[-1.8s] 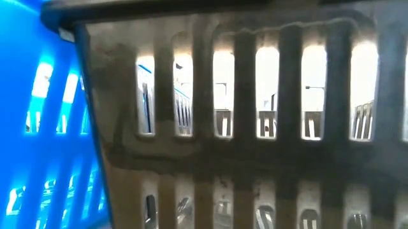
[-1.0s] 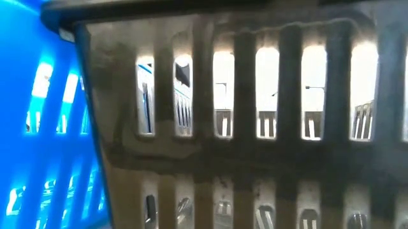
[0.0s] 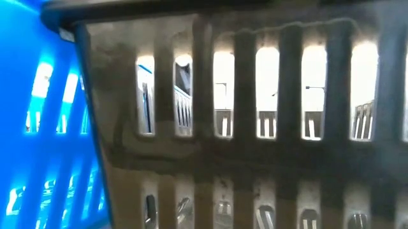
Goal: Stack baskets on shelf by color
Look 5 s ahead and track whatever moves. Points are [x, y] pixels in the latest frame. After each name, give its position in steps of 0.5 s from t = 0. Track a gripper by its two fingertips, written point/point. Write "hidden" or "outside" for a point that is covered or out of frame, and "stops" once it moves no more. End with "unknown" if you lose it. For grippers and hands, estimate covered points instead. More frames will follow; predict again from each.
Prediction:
left gripper: [190, 95]/[178, 90] [189, 84]/[178, 81] outside outside outside outside outside outside outside outside outside

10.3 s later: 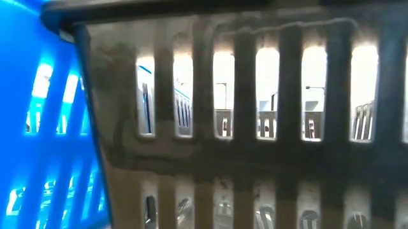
right gripper: outside outside outside outside outside outside outside [353, 61]/[366, 73] [301, 74]/[325, 88] [273, 91]/[293, 94] [280, 94]/[300, 95]

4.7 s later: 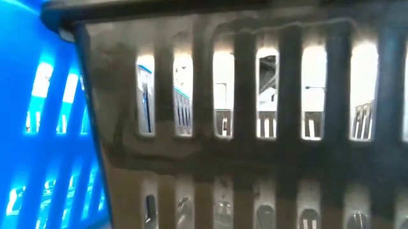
right gripper: [260, 93]/[280, 95] [293, 94]/[312, 94] [268, 99]/[290, 97] [265, 85]/[286, 84] [270, 79]/[290, 79] [289, 84]/[305, 87] [307, 88]/[320, 94] [300, 92]/[315, 95] [298, 95]/[315, 96] [297, 95]/[315, 97] [294, 96]/[312, 96]

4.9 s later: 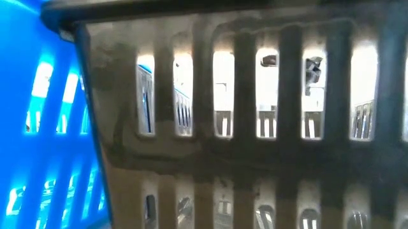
left gripper: outside outside outside outside outside outside outside [179, 86]/[168, 84] [179, 85]/[168, 83] [185, 90]/[175, 88] [187, 86]/[176, 86]
right gripper: [290, 94]/[307, 94] [311, 104]/[329, 103] [303, 108]/[322, 105] [277, 107]/[296, 103] [262, 107]/[280, 102] outside outside outside outside outside outside

